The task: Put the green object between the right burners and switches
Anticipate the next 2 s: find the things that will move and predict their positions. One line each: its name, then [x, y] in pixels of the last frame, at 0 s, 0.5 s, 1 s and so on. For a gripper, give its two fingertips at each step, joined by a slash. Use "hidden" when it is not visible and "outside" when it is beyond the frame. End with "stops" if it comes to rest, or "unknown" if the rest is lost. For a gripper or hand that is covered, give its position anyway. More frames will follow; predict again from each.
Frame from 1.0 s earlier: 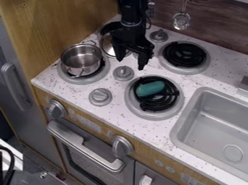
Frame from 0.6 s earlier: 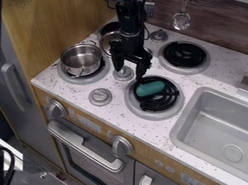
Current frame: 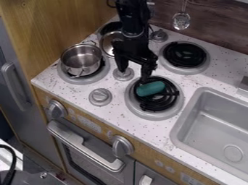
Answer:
green toy cucumber: [150, 88] [150, 88] [149, 85] [147, 76] [146, 66]
black robot gripper: [122, 72]/[143, 83] [133, 87]/[155, 92] [138, 85]/[158, 90] [138, 77]/[154, 82] [138, 69]/[150, 73]

